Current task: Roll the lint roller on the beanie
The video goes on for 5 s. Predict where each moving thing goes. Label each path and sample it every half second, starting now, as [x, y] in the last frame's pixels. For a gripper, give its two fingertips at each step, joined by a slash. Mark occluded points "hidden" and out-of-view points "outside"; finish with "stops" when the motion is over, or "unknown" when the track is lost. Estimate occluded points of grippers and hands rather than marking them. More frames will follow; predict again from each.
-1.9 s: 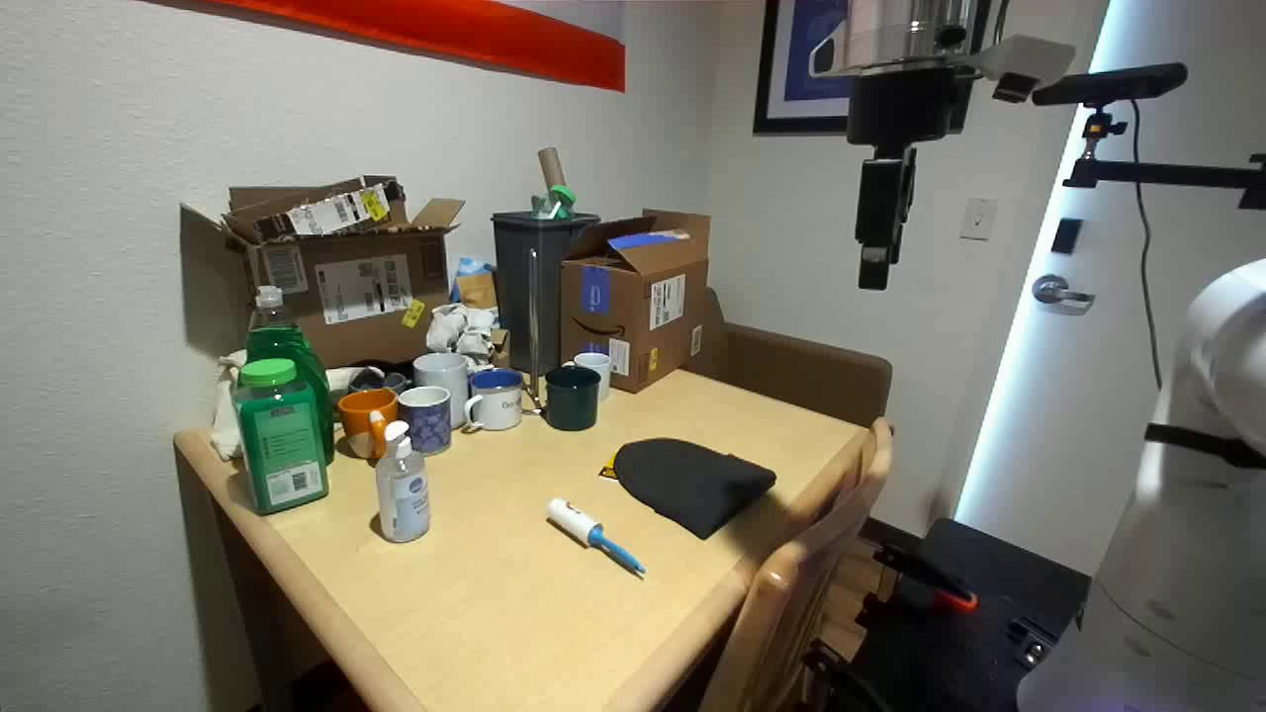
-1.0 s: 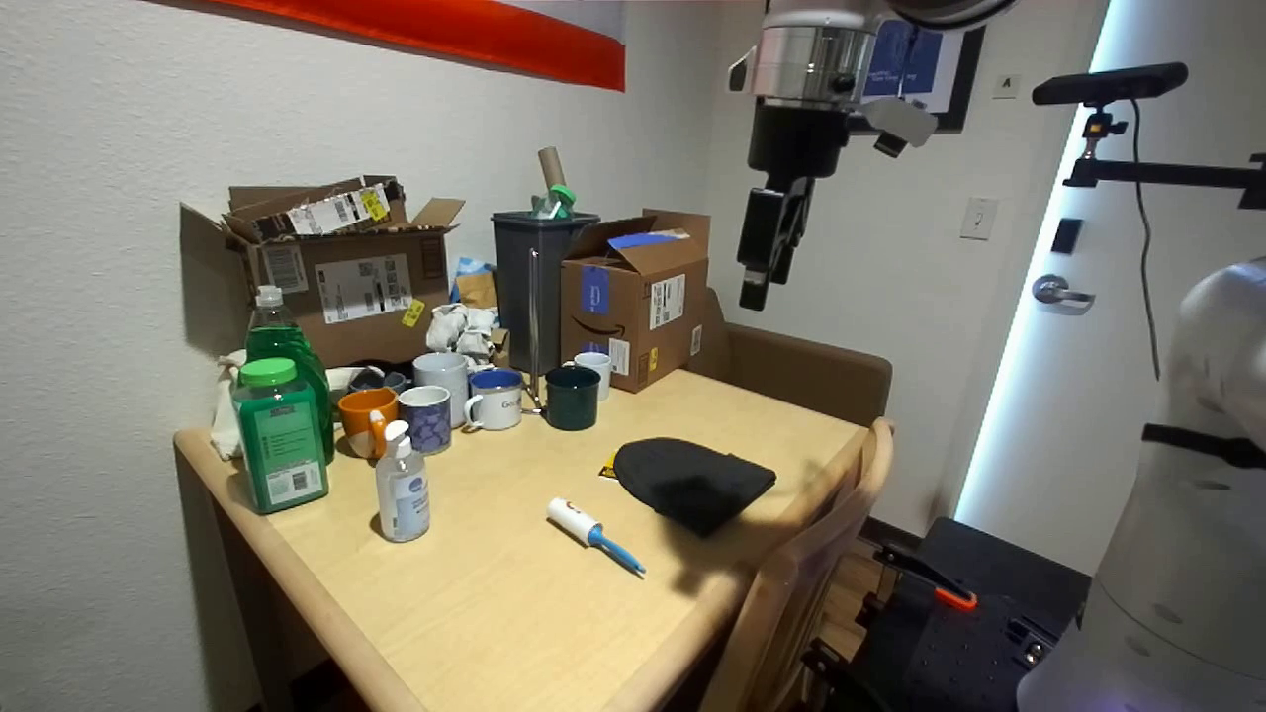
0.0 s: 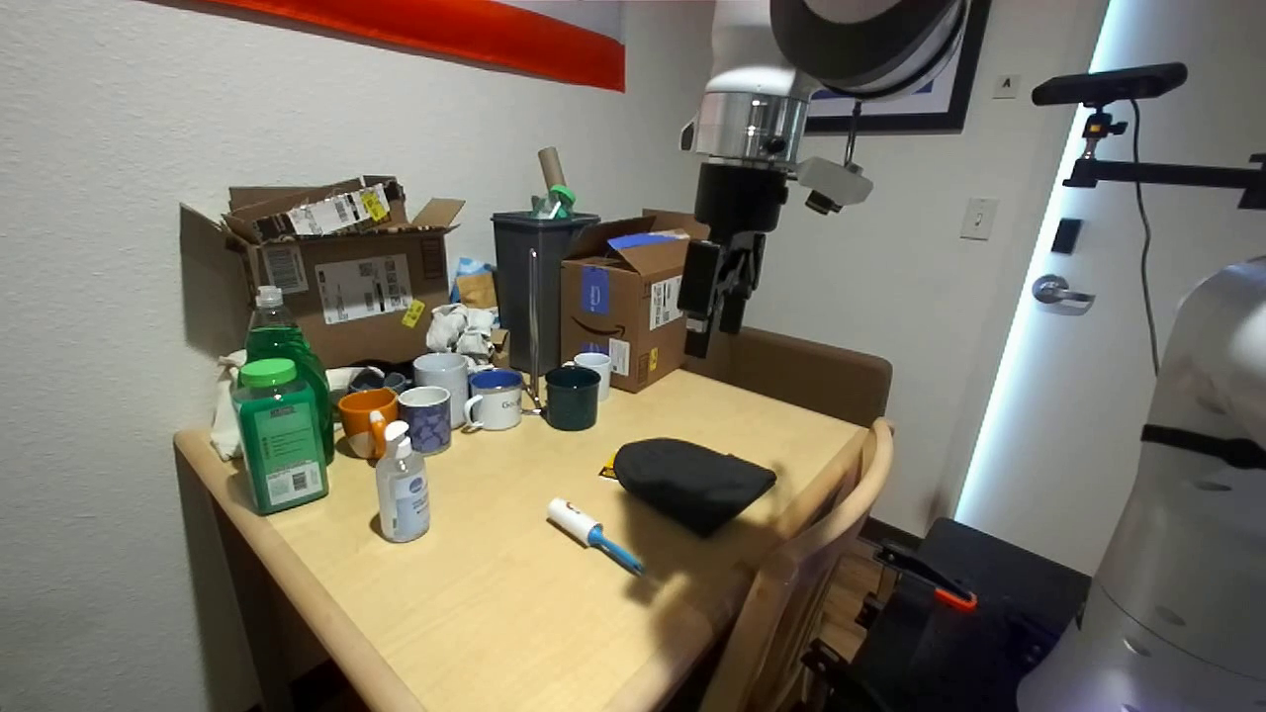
gripper: [724, 331]/[695, 353] [687, 405]/[654, 432] [667, 476]/[637, 512] [654, 499]/[624, 537] [644, 515]/[602, 546] [645, 553]/[599, 589] [641, 552]/[594, 592] [644, 548]/[599, 587] [631, 556]/[607, 576] [621, 565]/[615, 570] [636, 552]/[630, 557]

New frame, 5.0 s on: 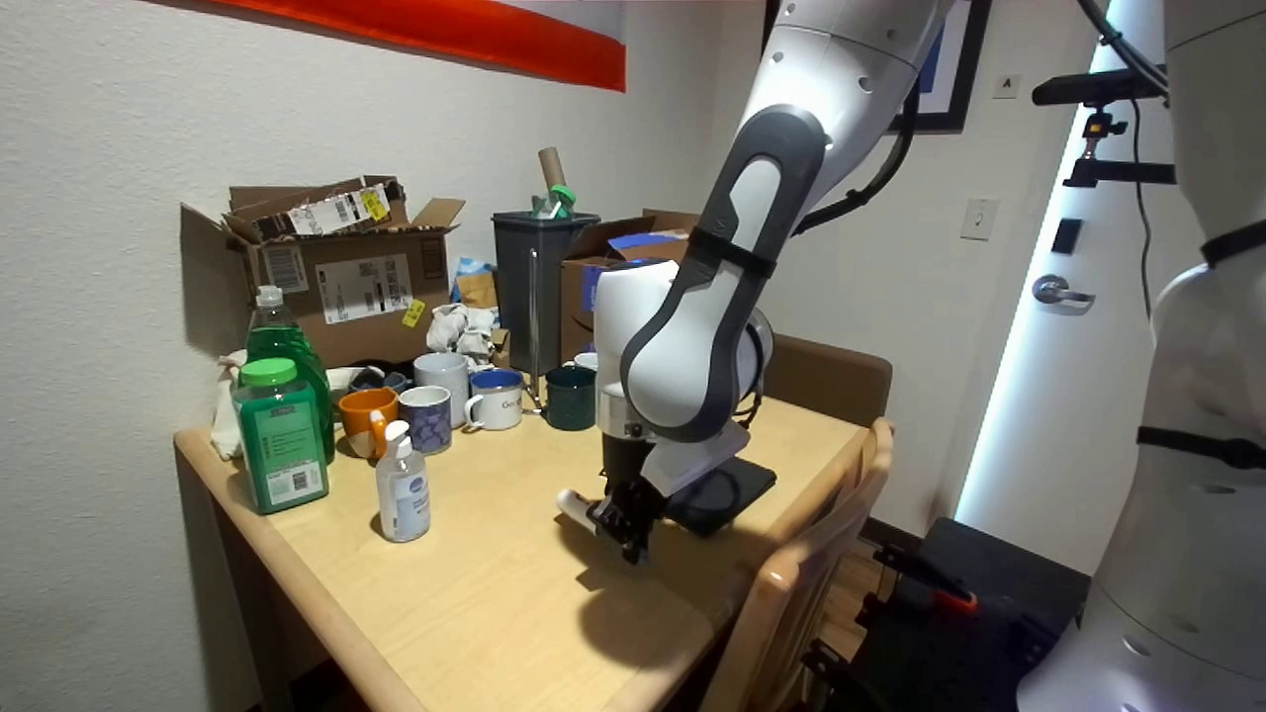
lint roller with blue handle: [603, 524] [611, 493] [638, 468] [661, 469] [663, 473] [653, 475] [625, 475] [640, 472] [657, 473] [669, 475] [672, 474]
gripper: [636, 552]/[630, 557] [649, 521]/[643, 525] [674, 485]/[668, 488] [692, 493]/[687, 495] [698, 498]/[693, 501] [684, 500]/[678, 502] [649, 502]/[643, 504] [661, 496]/[655, 498] [684, 499]/[678, 501] [700, 500]/[694, 502] [700, 500]/[694, 502]

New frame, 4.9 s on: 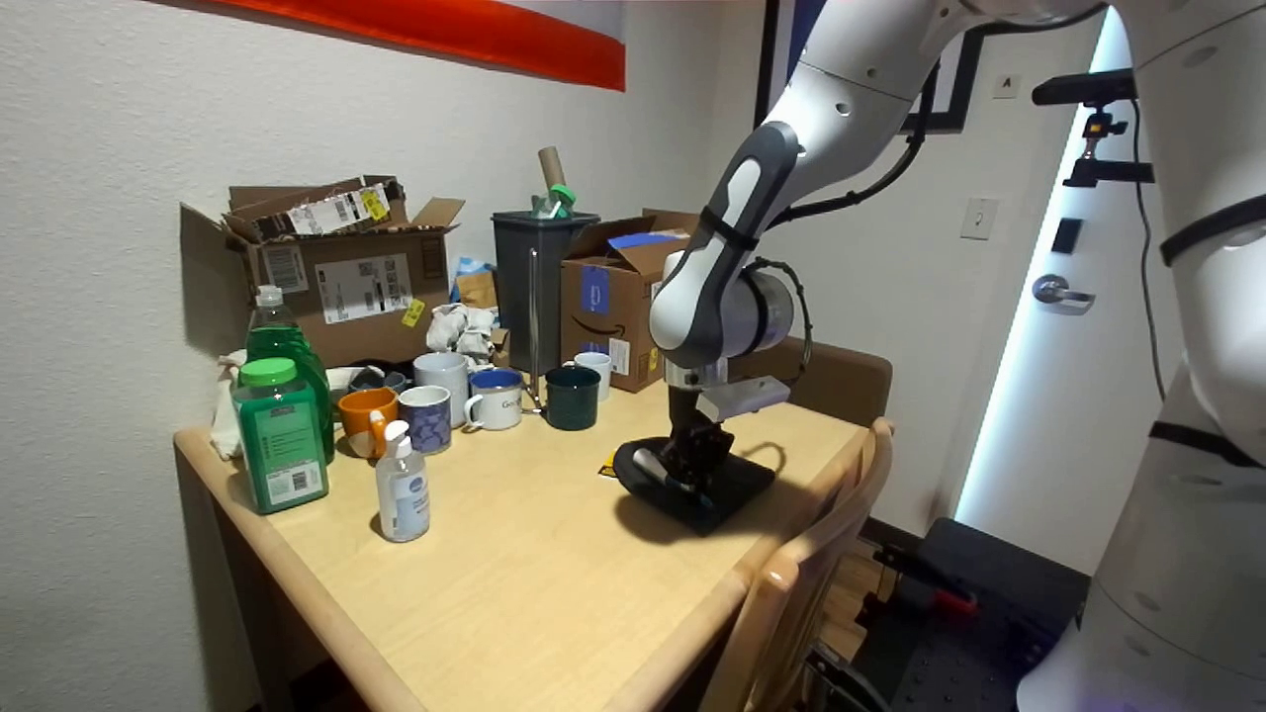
lint roller with blue handle: [669, 477] [682, 468] [691, 461] [699, 453] [707, 446] [712, 444] [716, 442] [719, 441] [712, 447] [705, 452] [694, 459]
gripper: [699, 501]/[694, 504] [709, 492]/[704, 494] [726, 485]/[722, 487] [741, 479]/[736, 481] [741, 466]/[737, 468] [739, 466]/[734, 467] [740, 472]/[735, 474] [751, 463]/[746, 464] [766, 462]/[761, 463] [744, 469]/[740, 471] [730, 478]/[726, 480]

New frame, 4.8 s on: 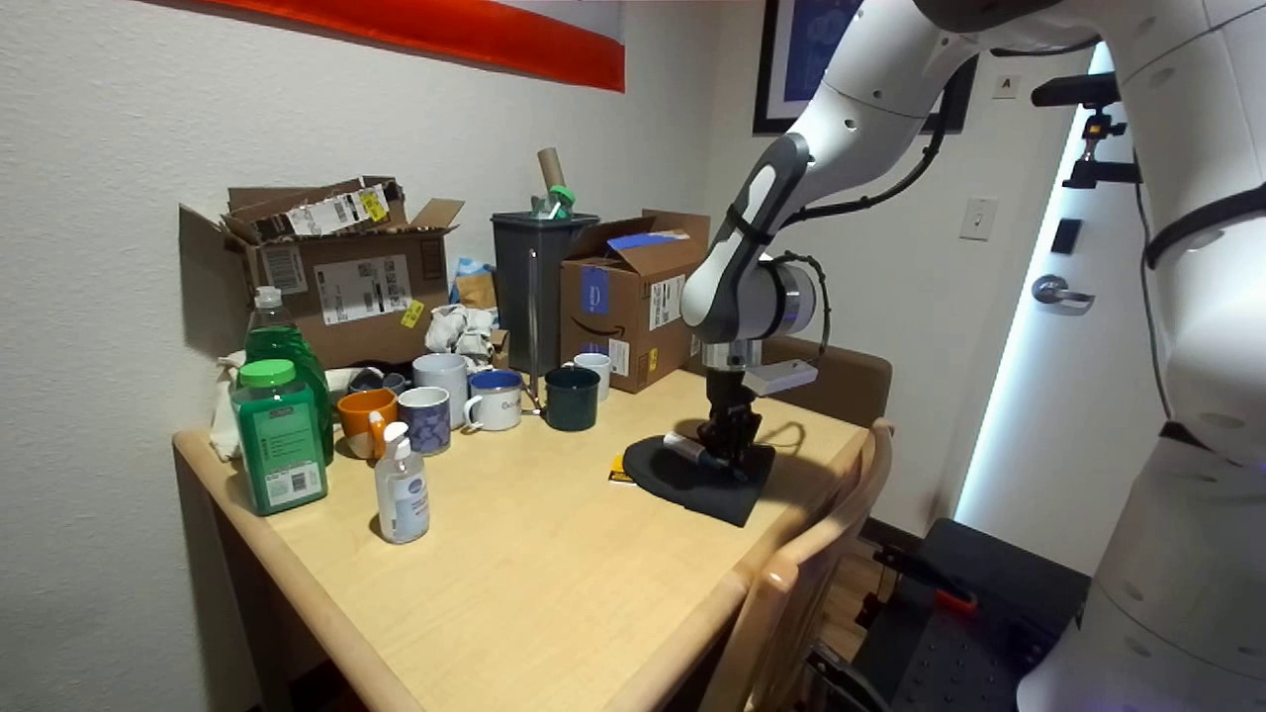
lint roller with blue handle: [700, 455] [685, 466] [671, 477] [643, 486] [630, 493] [631, 492] [658, 483] [686, 473] [696, 470] [679, 478] [663, 486]
black beanie: [700, 475] [689, 485] [678, 495] [665, 500] stops
gripper: [733, 476]/[729, 478] [725, 482]/[722, 484] [707, 497]/[703, 499] [677, 505]/[672, 507] [662, 514]/[657, 516] [661, 516]/[656, 518] [685, 505]/[680, 506] [714, 499]/[709, 500] [737, 489]/[732, 489] [732, 491]/[727, 491] [703, 505]/[698, 506]

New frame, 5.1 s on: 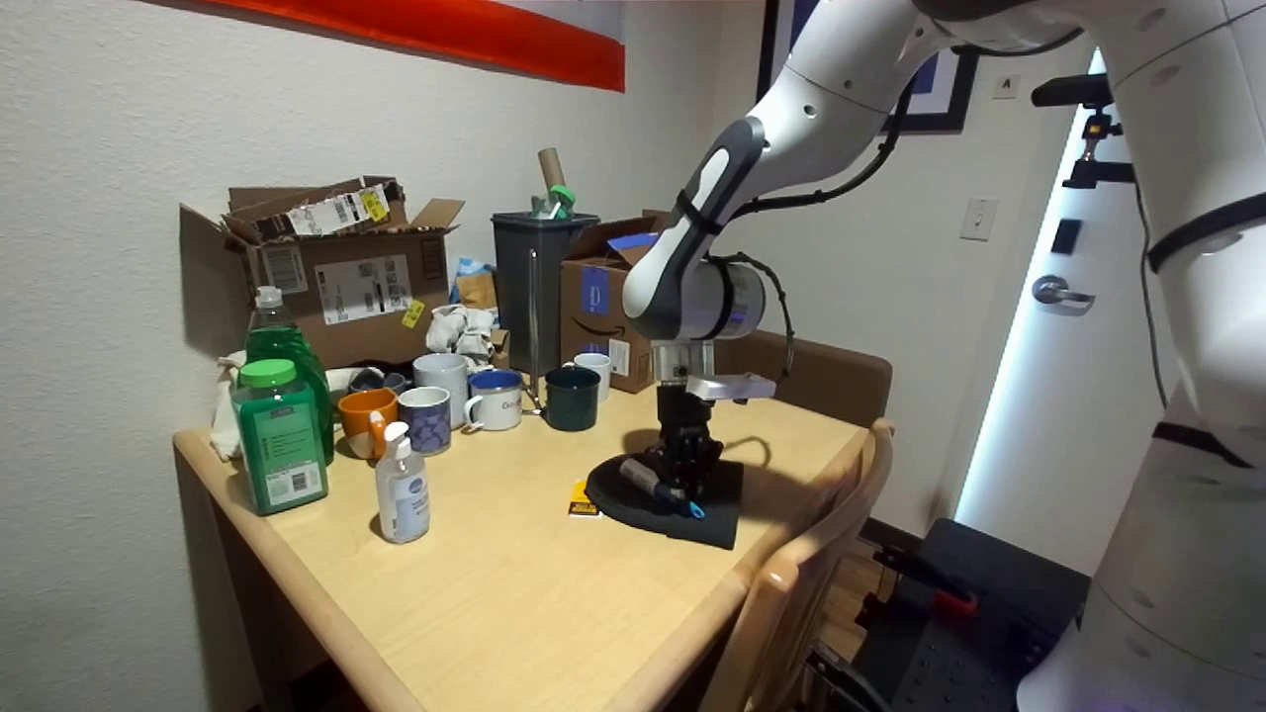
lint roller with blue handle: [659, 489] [628, 508] [599, 526] [589, 533] [607, 518] [621, 516] [635, 515] [647, 507] [657, 492] [667, 479] [671, 486]
gripper: [692, 511]/[687, 513] [654, 532]/[648, 535] [636, 550]/[631, 553] [627, 556]/[621, 560] [643, 539]/[638, 542] [661, 541]/[655, 544] [673, 536]/[667, 537] [675, 540]/[669, 541] [677, 521]/[671, 522] [695, 506]/[689, 507] [699, 517]/[693, 518]

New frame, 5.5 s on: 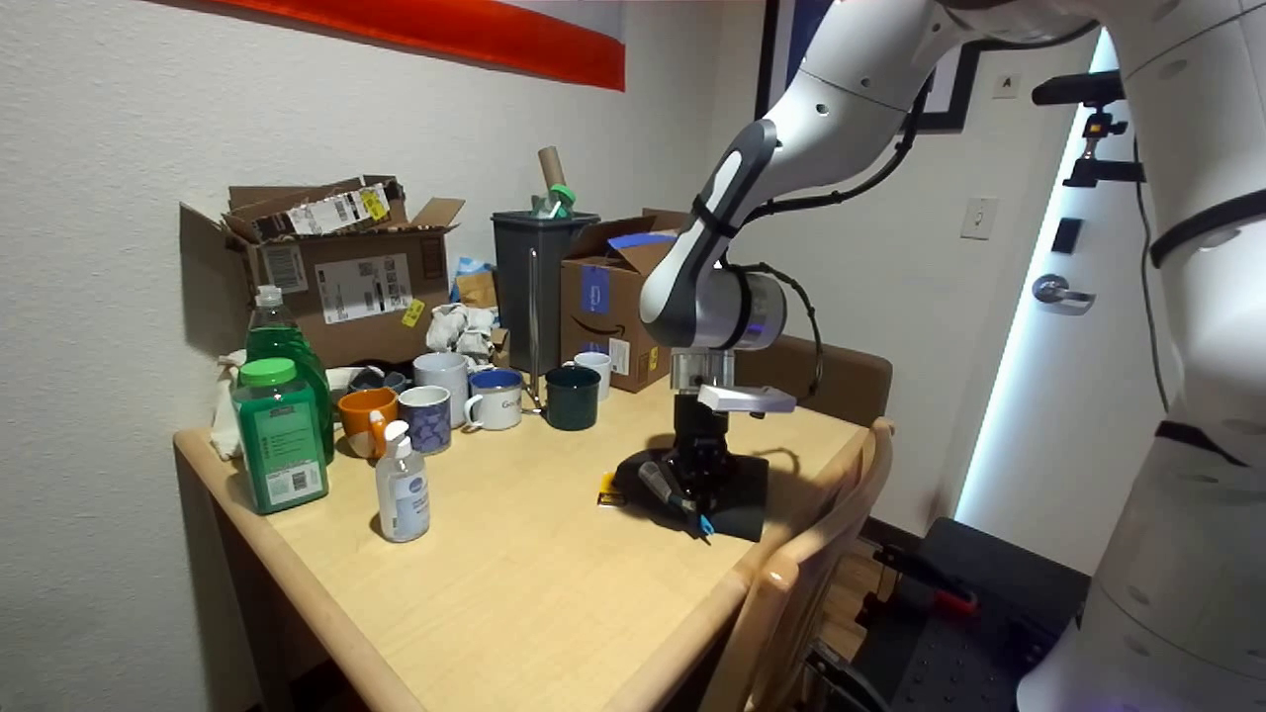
lint roller with blue handle: [675, 496] [686, 489] [703, 484] [722, 479] [740, 475] [744, 475] [720, 469] [676, 467] [632, 475] [607, 489] [582, 504]
black beanie: [692, 490] [698, 485] [705, 483] [711, 481] [718, 479] stops
gripper: [702, 527]/[696, 527] [709, 518]/[703, 518] [724, 513]/[718, 513] [743, 510]/[737, 509] [762, 504]/[756, 503] [769, 502]/[763, 501] [748, 495]/[743, 494] [708, 496]/[702, 496] [657, 502]/[651, 504] [625, 515]/[619, 517] [610, 533]/[604, 535]

